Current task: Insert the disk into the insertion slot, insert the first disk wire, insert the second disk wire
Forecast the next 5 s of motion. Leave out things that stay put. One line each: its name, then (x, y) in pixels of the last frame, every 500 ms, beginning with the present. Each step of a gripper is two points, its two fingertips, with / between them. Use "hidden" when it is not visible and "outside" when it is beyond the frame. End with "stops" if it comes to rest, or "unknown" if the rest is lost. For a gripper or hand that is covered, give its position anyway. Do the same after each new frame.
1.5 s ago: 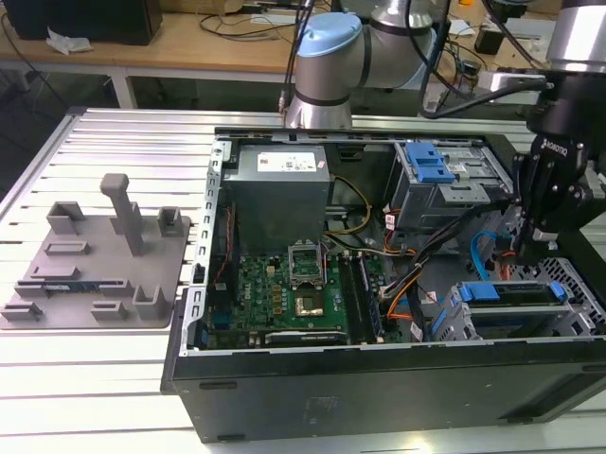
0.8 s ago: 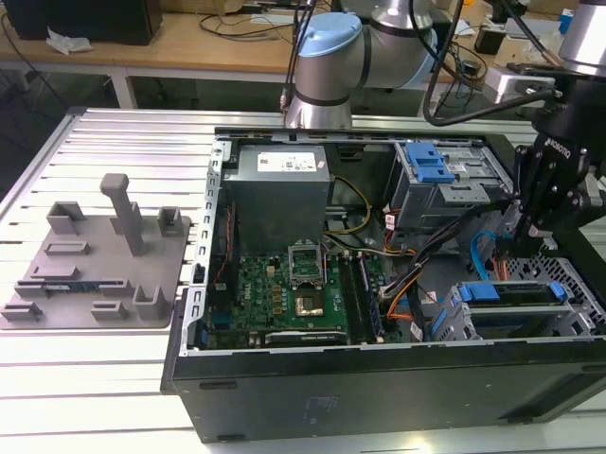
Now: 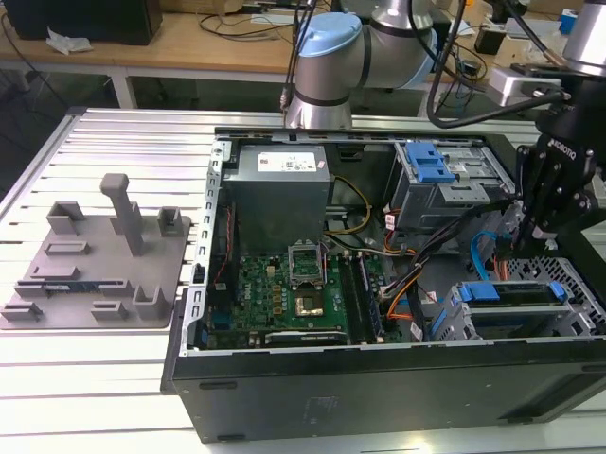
gripper: (528, 246)/(531, 250) (527, 245)/(530, 250) (526, 245)/(529, 250) (529, 251)/(532, 256) (532, 256)/(535, 261) (535, 259)/(538, 264) (540, 263)/(543, 268) stops

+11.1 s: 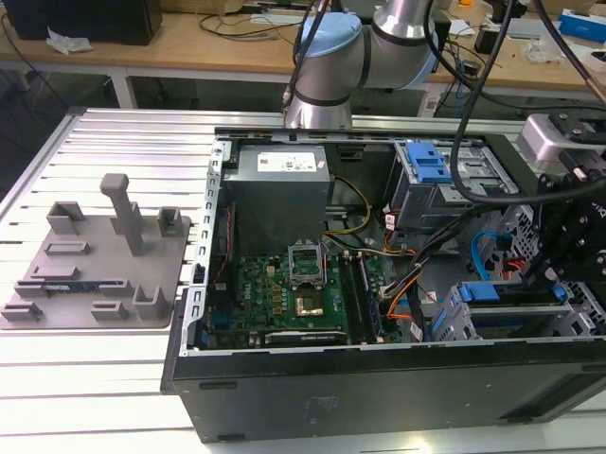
gripper: (538, 276)/(540, 282) (536, 279)/(539, 284) (536, 280)/(539, 286) (549, 255)/(556, 266) (560, 242)/(566, 253) (560, 242)/(567, 253) (560, 241)/(567, 252) (560, 241)/(567, 252) (560, 241)/(567, 252) (561, 240)/(568, 249) (555, 228)/(563, 237)

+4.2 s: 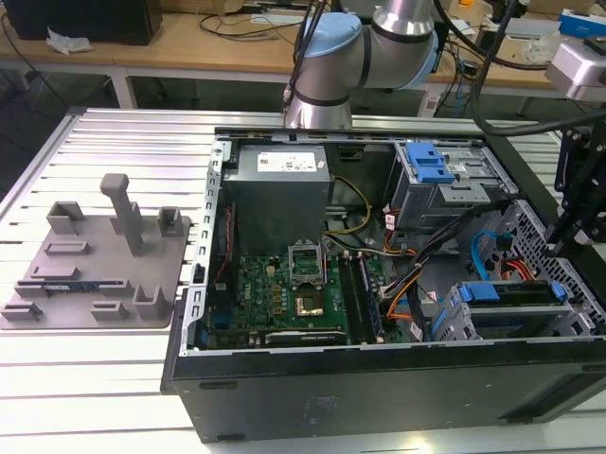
gripper: (560, 240)/(567, 251) (560, 237)/(568, 246) (553, 226)/(565, 238) (545, 219)/(560, 234) (522, 219)/(536, 234) (510, 225)/(522, 240) (507, 231)/(520, 246) (505, 234)/(517, 248) (505, 237)/(514, 247) (504, 238)/(512, 248) (506, 241)/(508, 245)

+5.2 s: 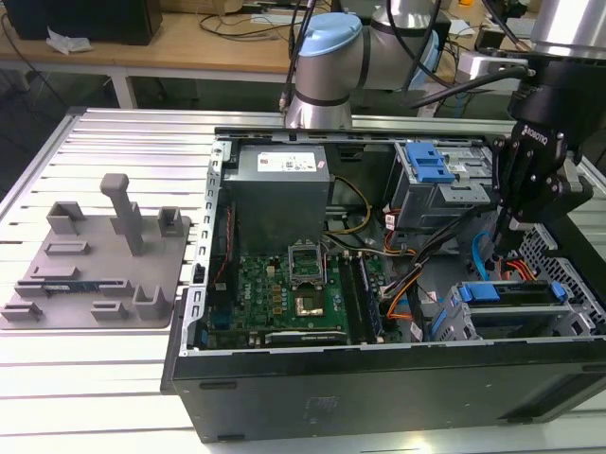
blue SATA data cable: (484, 252) (485, 253) (486, 254) (488, 255) (489, 255) (492, 256) (495, 258) stops
gripper: (506, 241)/(508, 245) (507, 245)/(509, 248) (510, 248)/(512, 252) (512, 252)/(515, 256) (514, 255)/(517, 259) (517, 261)/(520, 265) (525, 265)/(528, 270) (526, 265)/(528, 270) (524, 263)/(526, 268) (524, 264)/(527, 269) (527, 269)/(530, 274)

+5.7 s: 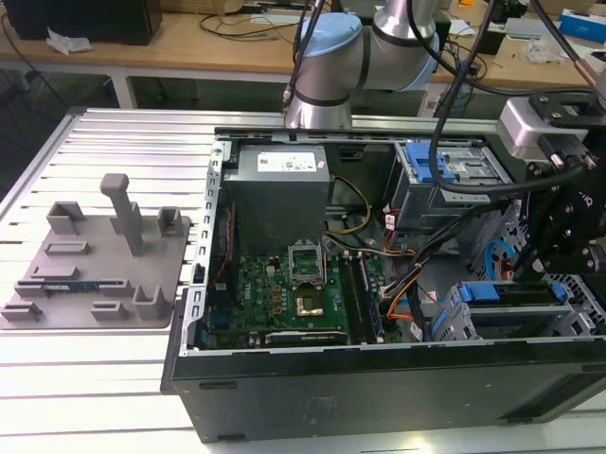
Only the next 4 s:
gripper: (527, 269)/(529, 274) (526, 268)/(528, 273) (526, 269)/(528, 274) (525, 270)/(527, 276) (524, 272)/(527, 277) (524, 274)/(526, 279) (521, 278)/(523, 283) (518, 280)/(521, 285) (528, 256)/(533, 268)

